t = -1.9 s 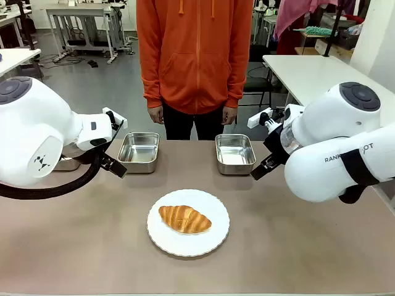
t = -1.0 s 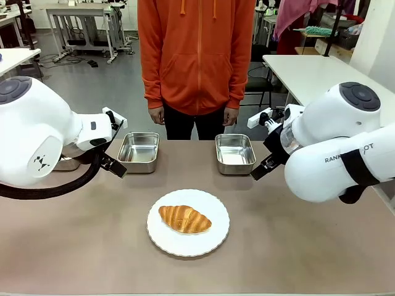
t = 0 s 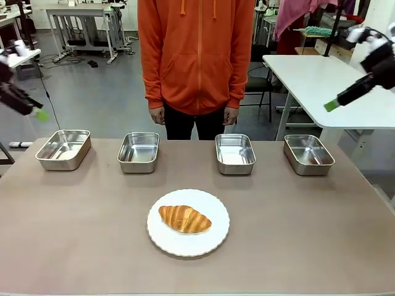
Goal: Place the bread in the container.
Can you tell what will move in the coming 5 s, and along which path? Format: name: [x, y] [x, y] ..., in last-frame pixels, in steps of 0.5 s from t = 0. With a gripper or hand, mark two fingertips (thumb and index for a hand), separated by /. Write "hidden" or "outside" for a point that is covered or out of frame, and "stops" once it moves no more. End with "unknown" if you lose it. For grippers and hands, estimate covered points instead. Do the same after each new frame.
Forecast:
robot's left gripper: [45, 121]/[40, 109] [22, 130]/[22, 117] [11, 125]/[10, 114] outside outside [1, 93]/outside stops
robot's right gripper: [338, 100]/[326, 108] [345, 106]/[338, 115] [357, 102]/[349, 109] [375, 88]/[367, 92] [376, 81]/[368, 82] stops

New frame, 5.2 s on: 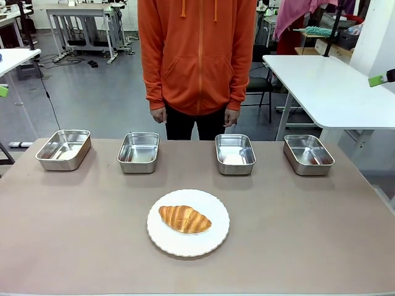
hand on the left: [165, 120]/[162, 123] [166, 123]/[163, 125] [166, 124]/[163, 127] [166, 124]/[162, 126] [165, 123]/[161, 126] [164, 123]/[161, 125] [164, 122]/[161, 125] [165, 122]/[162, 125] [168, 121]/[165, 124] [173, 120]/[170, 122] [184, 119]/[182, 122]
hand on the right: [225, 125]/[228, 127] [226, 126]/[229, 129] [226, 126]/[229, 129] [225, 126]/[228, 129] [224, 126]/[227, 128] [224, 125]/[226, 128] [223, 125]/[226, 127] [224, 124]/[227, 126] [248, 125]/[255, 127] [288, 128]/[302, 129] [288, 130]/[302, 134]

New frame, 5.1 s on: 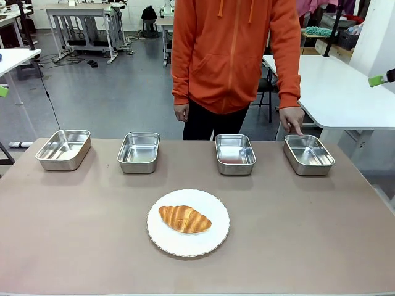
hand on the left: [186, 118]/[184, 121] [183, 118]/[180, 121] [176, 118]/[174, 122] [164, 120]/[163, 123] stops
robot's right gripper: [377, 81]/[369, 82] [377, 81]/[369, 82] [331, 85]/[323, 90] [244, 132]/[234, 147] [238, 139]/[227, 155] [218, 153]/[206, 172] [191, 170]/[175, 190] [187, 189]/[172, 211] [190, 202]/[176, 225] [189, 207]/[177, 230] [191, 212]/[180, 236]

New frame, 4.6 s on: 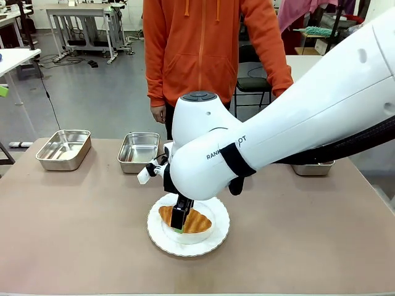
golden croissant: [185, 220] [185, 220] [186, 218] [186, 214] [204, 167] [238, 130] [270, 116] [275, 115] [312, 115] [318, 134] [314, 143]
robot's right gripper: [190, 208]/[178, 232] [190, 214]/[180, 236] [188, 219]/[183, 231] [188, 217]/[183, 229] [193, 187]/[186, 196] [241, 128]/[233, 134] [271, 125]/[262, 129] [272, 122]/[263, 126] [310, 124]/[301, 126] [316, 142]/[307, 144] [319, 147]/[300, 150]

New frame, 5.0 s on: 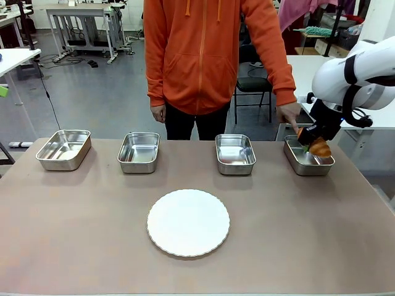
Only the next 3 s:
golden croissant: [314, 143] [309, 150] [305, 154] stops
hand on the right: [282, 123]/[300, 135] [281, 122]/[299, 134] [281, 122]/[299, 134] [264, 121]/[277, 130] [247, 119]/[254, 125] [231, 119]/[235, 122] [223, 122]/[225, 125]
robot's right gripper: [319, 147]/[300, 150] [317, 143]/[299, 145] [320, 143]/[300, 146] [320, 142]/[300, 145] [322, 136]/[300, 139] [324, 154]/[298, 157] [321, 156]/[296, 160]

